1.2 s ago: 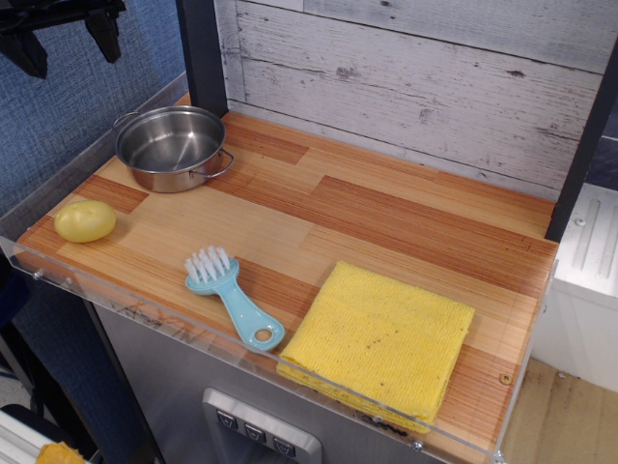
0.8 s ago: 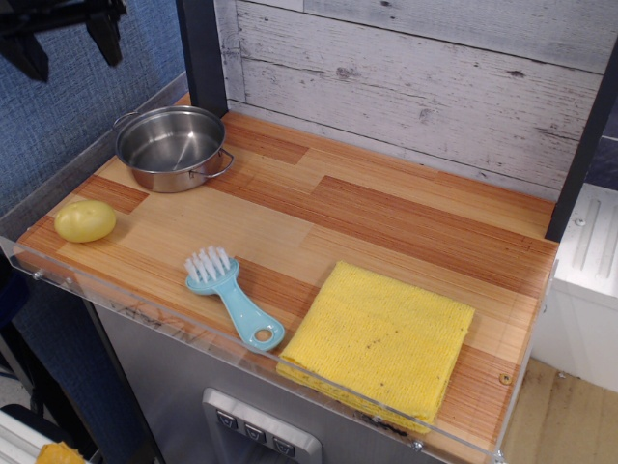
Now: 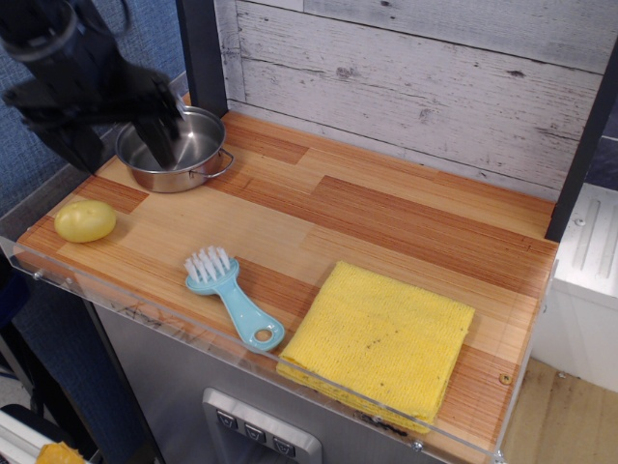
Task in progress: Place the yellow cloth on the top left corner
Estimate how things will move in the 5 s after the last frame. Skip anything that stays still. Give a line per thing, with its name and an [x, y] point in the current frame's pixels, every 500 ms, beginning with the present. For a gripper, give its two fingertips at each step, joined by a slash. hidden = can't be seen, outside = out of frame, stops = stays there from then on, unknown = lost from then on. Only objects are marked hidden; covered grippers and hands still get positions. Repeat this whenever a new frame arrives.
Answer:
yellow cloth: [379, 343] [379, 343] [379, 343] [379, 343] [380, 340] [385, 334] [387, 292] [386, 243] [374, 187] [342, 169] [295, 171]
black robot gripper: [91, 171]/[167, 165] [147, 226]/[223, 237] [203, 281]/[279, 310] [257, 325]/[332, 367] [299, 328]/[373, 366] [338, 327]/[408, 362] [343, 283]/[410, 310] [345, 232]/[408, 250] [336, 183]/[394, 194] [307, 163]/[363, 173] [261, 169]/[317, 179]

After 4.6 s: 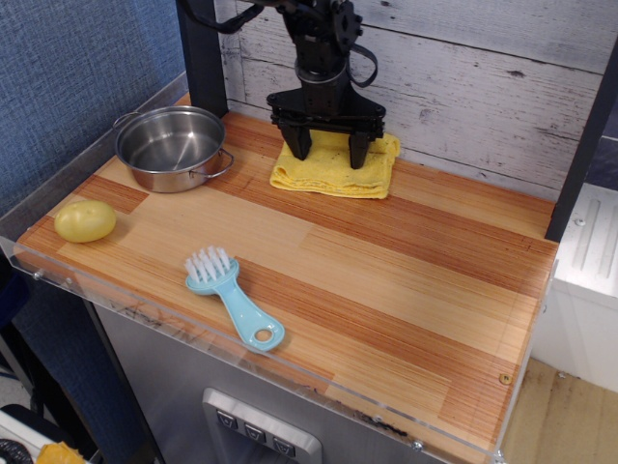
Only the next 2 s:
yellow cloth: [335, 165] [294, 171] [285, 169] [278, 168] [278, 168]
black robot gripper: [301, 159]/[356, 168] [258, 166]/[315, 175] [246, 148]/[305, 154] [228, 121]/[291, 122] [189, 55]/[257, 47]

